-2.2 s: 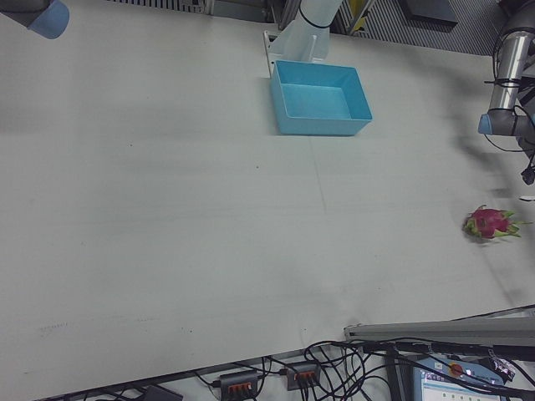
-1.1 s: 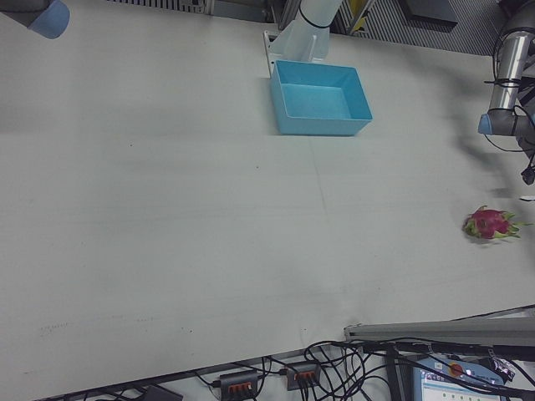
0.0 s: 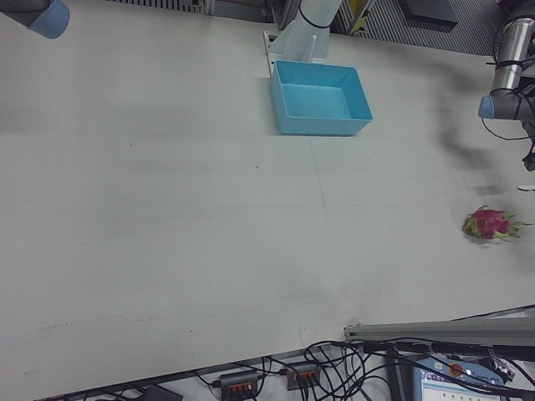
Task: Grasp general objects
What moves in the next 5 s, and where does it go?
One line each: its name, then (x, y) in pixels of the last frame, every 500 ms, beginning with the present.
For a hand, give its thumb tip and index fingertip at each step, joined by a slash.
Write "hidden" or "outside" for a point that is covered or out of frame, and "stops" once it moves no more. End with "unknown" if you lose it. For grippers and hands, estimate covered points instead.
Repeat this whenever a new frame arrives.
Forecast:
five-fingered robot hand: (518, 188)/(533, 236) (509, 180)/(533, 232) (500, 172)/(533, 228) (490, 173)/(531, 230) (477, 184)/(522, 240) (465, 196)/(513, 250) (462, 198)/(507, 247) (459, 201)/(501, 244) (456, 204)/(496, 241) (458, 206)/(498, 241) (461, 208)/(500, 241)

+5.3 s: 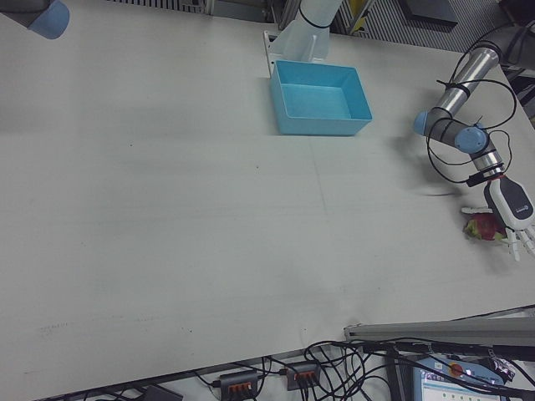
pink dragon fruit: (489, 227) (490, 229) (490, 230) (489, 231) (489, 231) (496, 224) (510, 211) (515, 203) (506, 200) (462, 172) (407, 135)
five-fingered robot hand: (462, 210)/(502, 241) (463, 210)/(512, 254) (464, 211)/(508, 256) (464, 211)/(496, 248) (462, 211)/(492, 245) (467, 203)/(502, 238) (477, 188)/(520, 226) (481, 176)/(526, 218) (475, 168)/(512, 217) (443, 144)/(461, 183) (404, 115)/(398, 140)

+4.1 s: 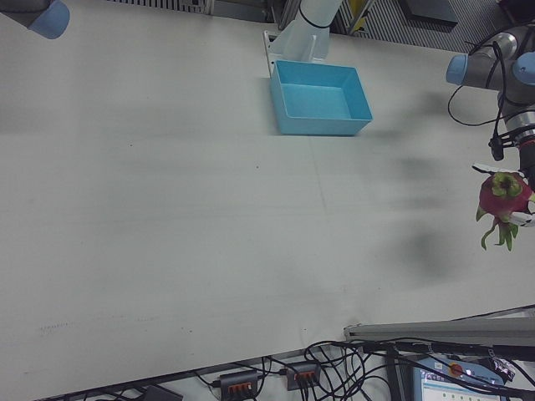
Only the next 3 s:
pink dragon fruit: (504, 200) (449, 163) (397, 128) (365, 106) (333, 83) (313, 77) (304, 87)
five-fingered robot hand: (473, 166)/(509, 216) (434, 137)/(446, 173) (396, 109)/(387, 132) (368, 88)/(354, 107) (339, 67)/(321, 81) (329, 58)/(301, 72) (335, 60)/(293, 76)

